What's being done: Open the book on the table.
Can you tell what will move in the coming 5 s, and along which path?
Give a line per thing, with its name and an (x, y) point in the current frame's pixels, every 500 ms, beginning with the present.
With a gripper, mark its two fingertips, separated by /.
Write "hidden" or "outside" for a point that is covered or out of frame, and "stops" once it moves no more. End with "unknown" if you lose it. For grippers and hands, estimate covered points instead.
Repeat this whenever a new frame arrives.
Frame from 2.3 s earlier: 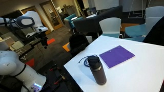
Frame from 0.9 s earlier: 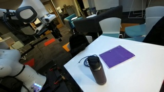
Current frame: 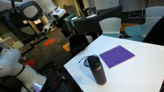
gripper: (72, 39)/(71, 34) (84, 36)/(83, 30) (98, 39)/(96, 33) (104, 48)/(102, 40) (105, 49)/(103, 41) (108, 52)/(106, 43) (114, 54)/(111, 45) (118, 56)/(115, 47) (121, 59)/(117, 50) (121, 63)/(116, 54) (120, 65)/(116, 56)

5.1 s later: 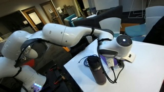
purple spiral notebook: (116, 56) (116, 56) (116, 56) (116, 56) (115, 55) (114, 53) (112, 51) (110, 50) (108, 48) (107, 48) (106, 48)
gripper: (120, 66)/(116, 57) (118, 66)/(115, 58) (117, 64)/(116, 61) (117, 62)/(117, 62) (116, 57)/(116, 57) (111, 49)/(111, 49) (106, 43)/(106, 43) (103, 40)/(103, 39) (100, 37)/(100, 37) (97, 38)/(97, 38) (95, 39)/(94, 39)

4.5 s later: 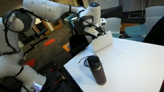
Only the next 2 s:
gripper: (97, 38)/(97, 38) (94, 39)/(94, 39) (93, 38)/(93, 38) (94, 40)/(93, 40) (99, 39)/(94, 38)

